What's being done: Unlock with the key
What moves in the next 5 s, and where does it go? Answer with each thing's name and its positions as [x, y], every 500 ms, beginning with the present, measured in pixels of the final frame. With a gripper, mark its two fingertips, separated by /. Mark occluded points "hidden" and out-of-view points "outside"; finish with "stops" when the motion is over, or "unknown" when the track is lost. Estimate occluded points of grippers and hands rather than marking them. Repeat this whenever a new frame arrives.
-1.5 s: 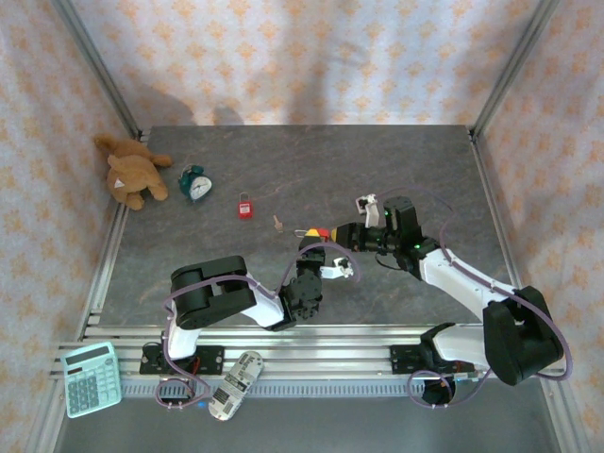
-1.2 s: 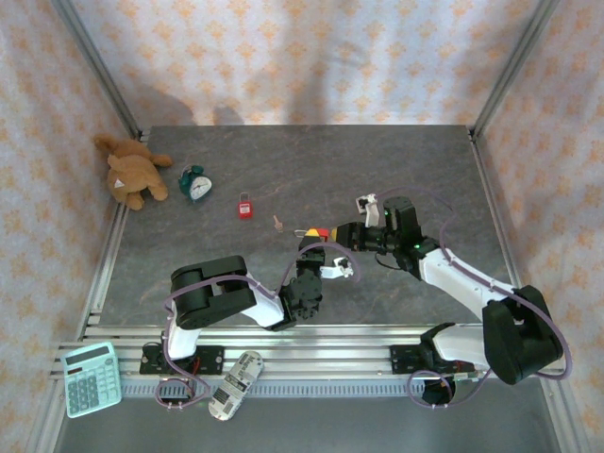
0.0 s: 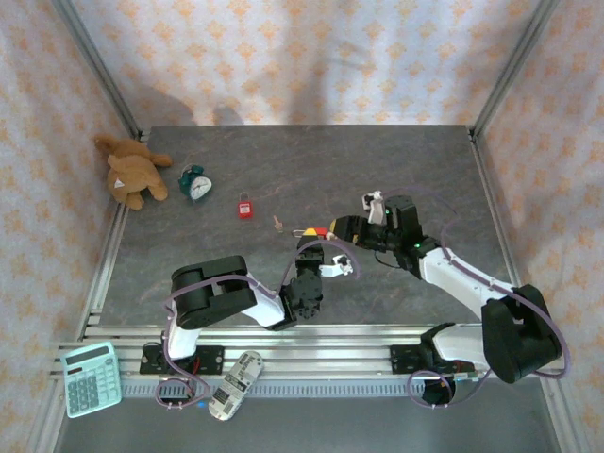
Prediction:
robot's left gripper: [312, 231]/[312, 237] [315, 228]/[317, 234] [318, 226]/[320, 231] [320, 226]/[322, 231] [322, 227]/[324, 232] [320, 227]/[323, 237] [312, 224]/[319, 239] [296, 195]/[313, 219] [302, 221]/[310, 244] [302, 225]/[308, 247] [299, 228]/[304, 249]

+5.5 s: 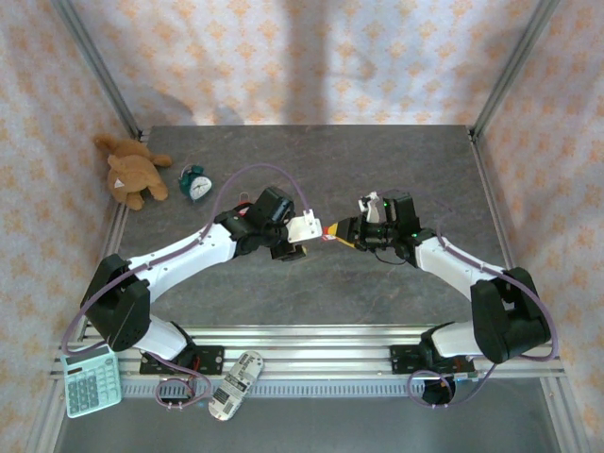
robot's left gripper: [298, 228]/[303, 249] [299, 229]/[304, 248] [308, 233]/[310, 244] [309, 237]/[309, 238] [307, 235]/[307, 236] [305, 235]/[305, 235] [295, 220]/[300, 234] [300, 216]/[310, 231] [313, 221]/[327, 242] [321, 219]/[334, 237] [328, 221]/[337, 238]

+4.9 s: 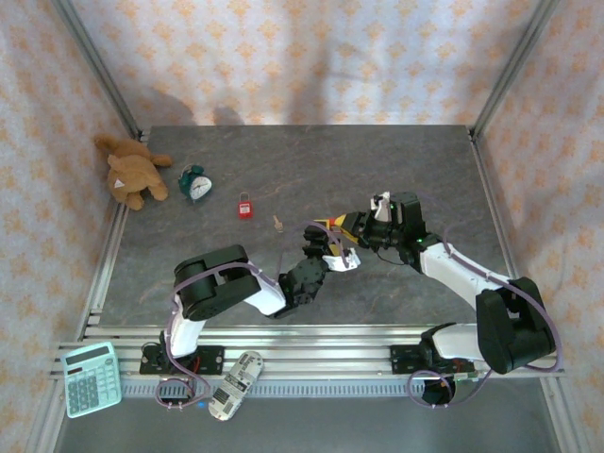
red padlock with long shackle: [326, 225] [326, 225] [327, 225] [328, 222] [329, 207] [330, 195] hidden hidden hidden [342, 222] [341, 230]
robot's left gripper: [327, 221]/[337, 239] [329, 221]/[335, 232] [330, 224]/[334, 231] [331, 223]/[335, 230] [327, 222]/[330, 230] [328, 188]/[331, 198] [334, 204]/[336, 214] [338, 202]/[340, 212] [334, 207]/[336, 218] [342, 213]/[345, 225] [339, 227]/[342, 238]
robot's right gripper: [339, 224]/[343, 229] [339, 228]/[343, 233] [339, 228]/[342, 233] [337, 224]/[344, 232] [356, 207]/[366, 217] [386, 219]/[398, 232] [396, 220]/[409, 233] stops

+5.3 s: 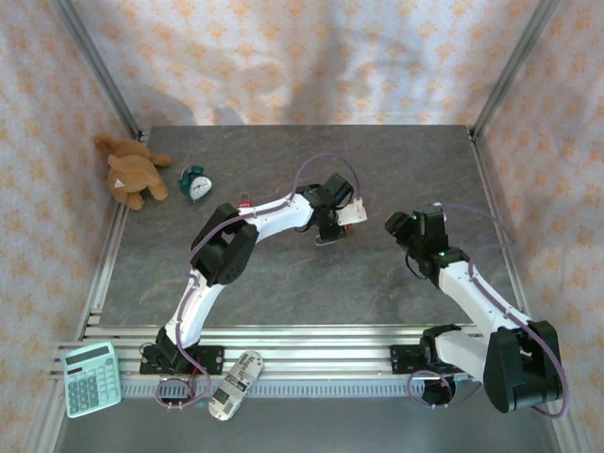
red padlock with long shackle: [339, 231] [338, 219] [335, 216] hidden hidden hidden hidden [334, 216] stops
robot's left gripper: [336, 222]/[339, 233] [336, 203]/[340, 221] [314, 181]/[326, 210] [264, 143]/[297, 161] [202, 170]/[239, 160] [205, 185]/[237, 169] stops
robot's right gripper: [394, 221]/[407, 234] [393, 223]/[407, 235] [391, 222]/[404, 234] [361, 207]/[375, 217] [324, 202]/[336, 210] [292, 217]/[298, 221] [283, 220]/[289, 225] [282, 225]/[288, 231] [277, 226]/[282, 232] [274, 227]/[279, 234] [272, 228]/[277, 236]

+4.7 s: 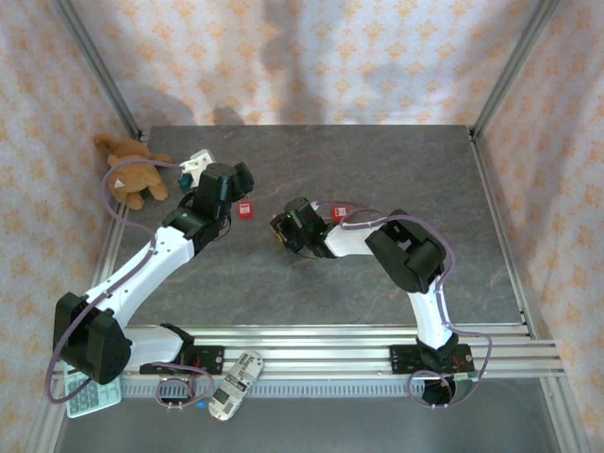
small copper-coloured key: [277, 224] [276, 223] [276, 223] [275, 222] [273, 222] [275, 222] [288, 220] [305, 211] [323, 205] [338, 198] [330, 207]
robot's left gripper: [206, 186]/[238, 169] [206, 185]/[237, 169] [205, 185]/[237, 169] [206, 185]/[237, 169] [206, 185]/[237, 168] [206, 185]/[238, 168] [208, 184]/[239, 169] [222, 184]/[253, 174] [252, 191]/[281, 190] [298, 208]/[316, 223] [311, 220]/[323, 236]
robot's right gripper: [273, 226]/[278, 233] [269, 232]/[275, 240] [271, 232]/[276, 239] [274, 227]/[278, 233] [279, 227]/[280, 229] [283, 227]/[284, 227] [294, 219]/[294, 219] [307, 202]/[307, 202] [327, 203]/[327, 203] [342, 198]/[342, 198] [333, 204]/[333, 205]

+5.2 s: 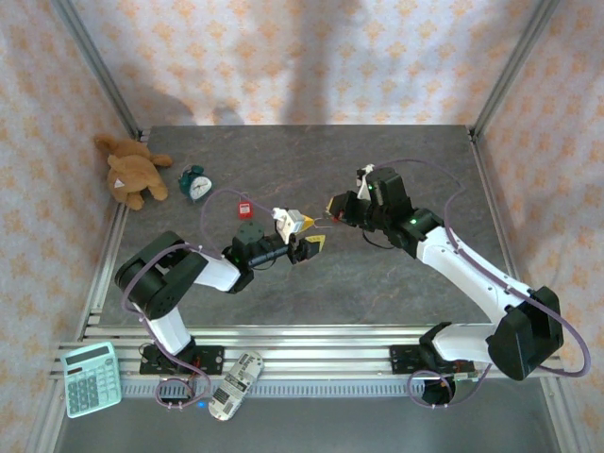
small copper-coloured key: [328, 209] [325, 211] [324, 212] [324, 213] [318, 209] [312, 217] [313, 220] [314, 221] [314, 222] [319, 221] [330, 210]
robot's left gripper: [314, 222]/[324, 236] [320, 216]/[328, 228] [324, 222]/[327, 226] [326, 224]/[326, 224] [321, 219]/[321, 219] [309, 229]/[309, 229] [311, 226]/[311, 226] [316, 230]/[316, 230] [318, 231]/[318, 231] [314, 224]/[322, 228] [271, 202]/[295, 211]
robot's right gripper: [331, 206]/[331, 206] [326, 210]/[326, 210] [326, 210]/[326, 210] [328, 209]/[328, 209] [341, 199]/[348, 201] [326, 207]/[338, 208] [314, 212]/[323, 212] [310, 215]/[315, 215] [314, 215]/[315, 215] [318, 214]/[318, 214] [332, 198]/[332, 198]

